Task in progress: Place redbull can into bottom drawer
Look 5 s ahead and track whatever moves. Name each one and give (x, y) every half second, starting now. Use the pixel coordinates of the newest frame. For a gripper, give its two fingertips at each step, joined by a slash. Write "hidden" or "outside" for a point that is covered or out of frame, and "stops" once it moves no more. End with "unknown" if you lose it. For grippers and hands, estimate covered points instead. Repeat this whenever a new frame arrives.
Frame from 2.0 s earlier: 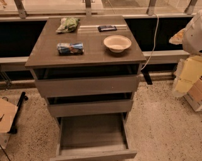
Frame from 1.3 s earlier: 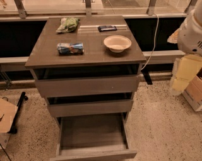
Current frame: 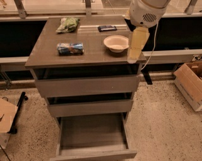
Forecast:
gripper with yellow fingers: (131, 62)/(125, 17) (120, 66)/(116, 25) (103, 66)/(102, 30) (88, 61)/(89, 30) (79, 57)/(83, 29) (70, 54)/(74, 32) (65, 54)/(68, 41) (65, 53)/(68, 43) stops

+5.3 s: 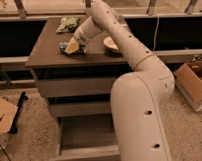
blue and silver Red Bull can: (73, 48) (72, 49) (71, 50) (70, 52) (70, 52) (71, 51) (71, 50) (72, 47) (75, 45) (80, 57) (87, 73)
gripper with yellow fingers: (66, 53)/(69, 43) (66, 54)/(70, 41) (66, 58)/(74, 33) (66, 58)/(74, 34) (66, 56)/(72, 38) (67, 54)/(70, 43) (68, 54)/(70, 44) (69, 51)/(71, 41) (71, 49)/(73, 39) (76, 62)/(78, 51) (82, 77)/(85, 66)

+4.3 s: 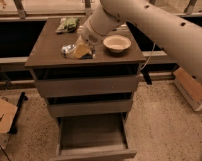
blue and silver Red Bull can: (78, 52) (85, 67) (91, 79) (98, 88) (104, 97) (107, 107) (110, 118) (111, 127) (109, 129) (108, 129) (108, 132)
gripper with yellow fingers: (74, 57)/(76, 46) (80, 72)/(82, 61) (87, 83)/(89, 72) (94, 91)/(96, 81) (101, 100)/(103, 90) (104, 110)/(106, 101) (106, 121)/(108, 112) (108, 129)/(110, 121) (106, 131)/(109, 124) (105, 131)/(108, 124) (104, 133)/(107, 127)

